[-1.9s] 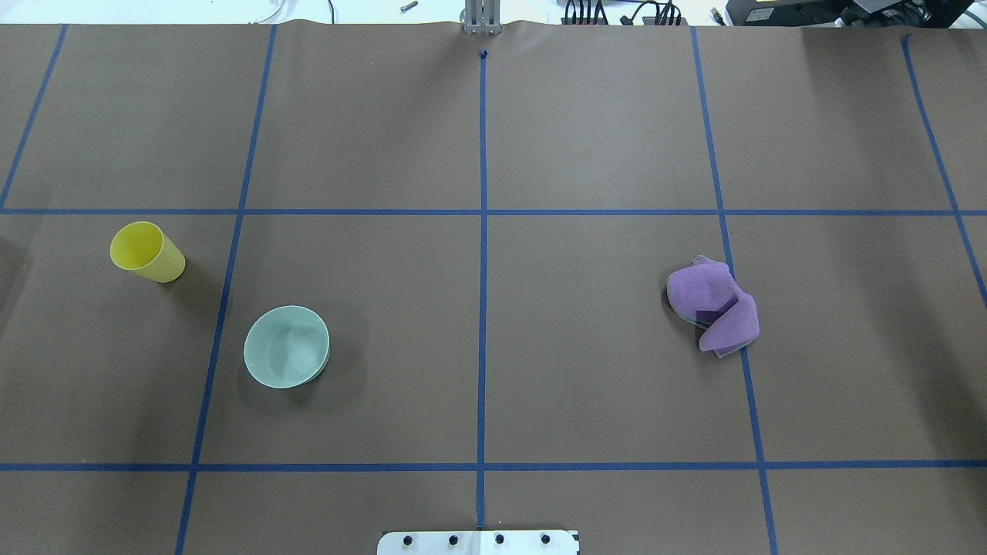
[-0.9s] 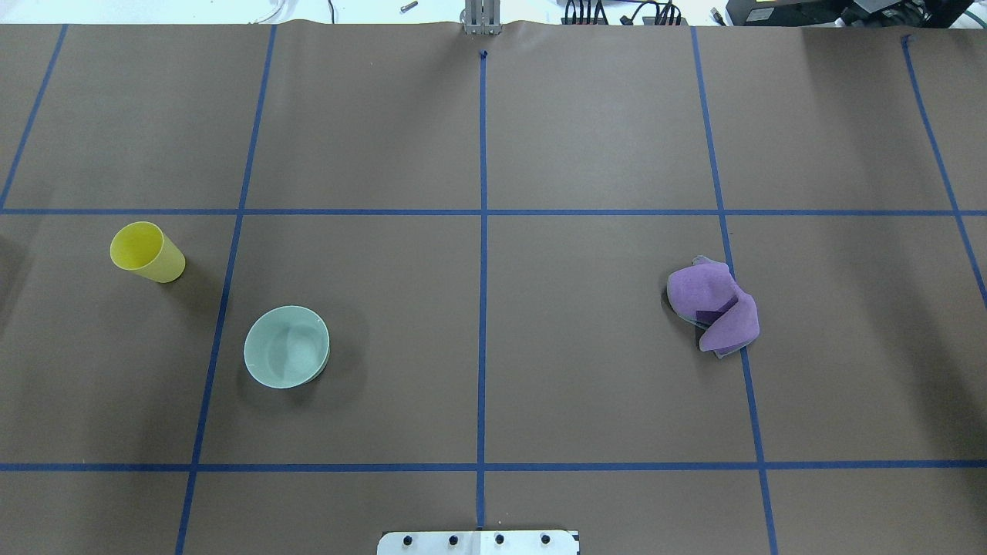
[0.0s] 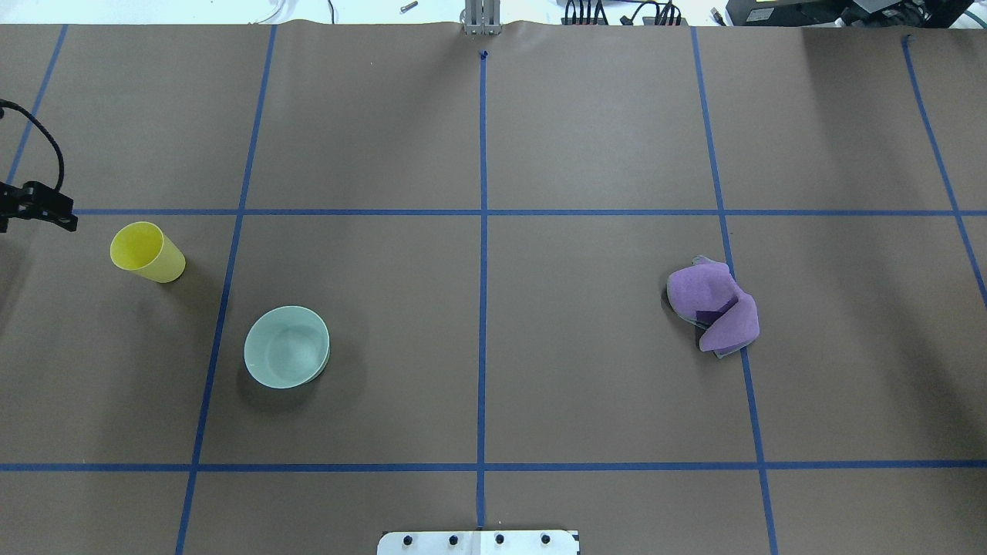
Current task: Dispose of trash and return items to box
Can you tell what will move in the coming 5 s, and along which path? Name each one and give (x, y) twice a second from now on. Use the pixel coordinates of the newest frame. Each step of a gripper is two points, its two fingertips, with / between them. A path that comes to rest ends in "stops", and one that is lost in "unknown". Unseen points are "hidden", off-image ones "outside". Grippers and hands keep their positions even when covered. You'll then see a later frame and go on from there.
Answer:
robot's left gripper: outside/(59, 225) (57, 240)/(116, 239) (79, 243)/(126, 243) (107, 248)/(112, 248) (80, 230)/(81, 230) outside outside outside outside outside outside
robot's right gripper: outside outside outside outside outside outside (984, 237)/outside (975, 236)/outside (966, 236)/outside (957, 238)/outside (934, 243)/outside

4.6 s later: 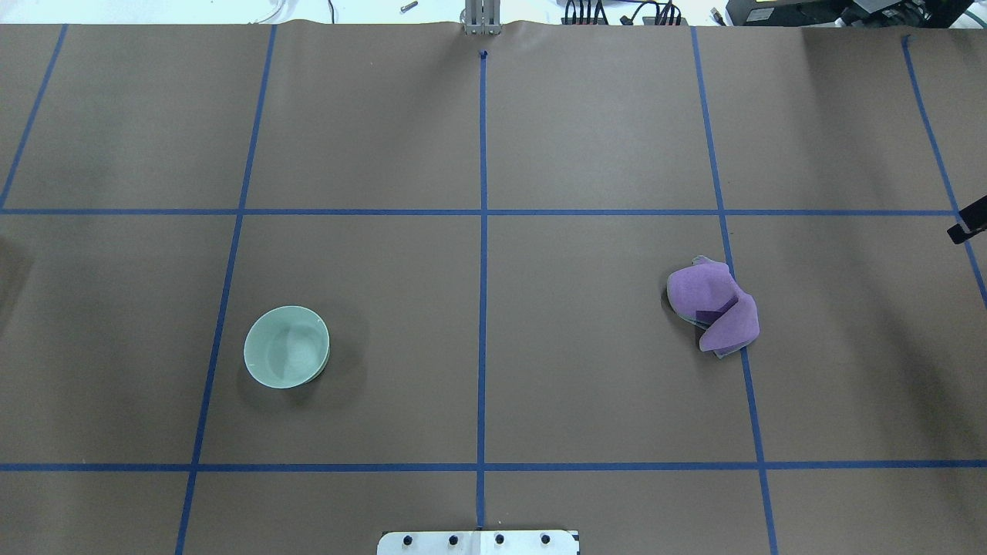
purple cloth: (714, 305) (714, 305) (714, 305) (714, 305) (716, 304) (773, 287) (902, 252) (976, 231) hidden hidden hidden
robot's left gripper: outside outside outside outside outside/(4, 245) (84, 291)/(154, 280) (171, 317)/(232, 308) (203, 320)/(260, 310) (209, 321)/(264, 311) (226, 330)/(273, 322) (236, 332)/(267, 327)
robot's right gripper: (956, 239)/outside (925, 244)/(984, 236) (811, 266)/(869, 266) (726, 303)/(784, 301) (720, 314)/(753, 312) (781, 267)/(783, 267) (944, 223)/(945, 223) outside outside outside outside

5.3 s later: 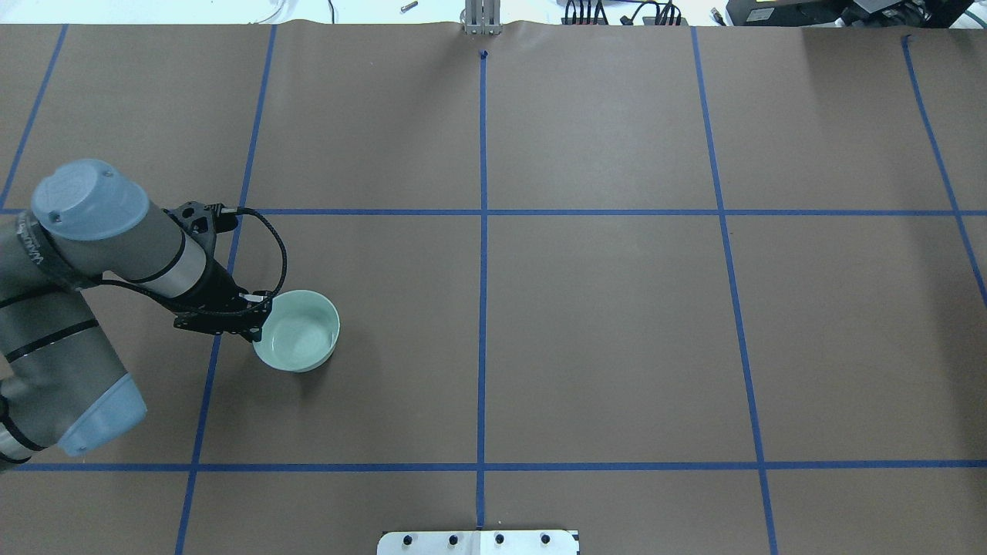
pale green bowl: (296, 330) (193, 290) (59, 259) hidden hidden hidden hidden hidden hidden hidden hidden
robot's left gripper: (243, 334)/(248, 333) (149, 294)/(150, 294) outside outside outside outside outside outside outside outside outside
robot's right gripper: outside outside outside outside outside (975, 183)/outside (957, 188)/outside (887, 195)/(954, 194) (873, 202)/(938, 201) (872, 203)/(938, 201) (881, 211)/(948, 210)

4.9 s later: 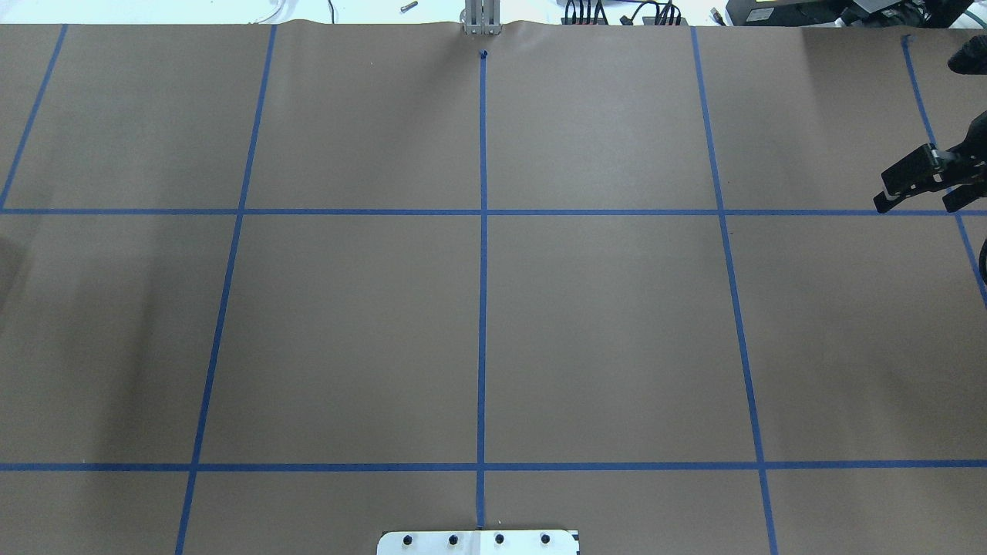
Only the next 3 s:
robot's left gripper: outside outside outside/(1, 233) outside outside outside outside
robot's right gripper: (878, 208)/(945, 207) (900, 217)/(967, 215) (934, 229)/outside (947, 237)/outside (978, 234)/outside outside outside

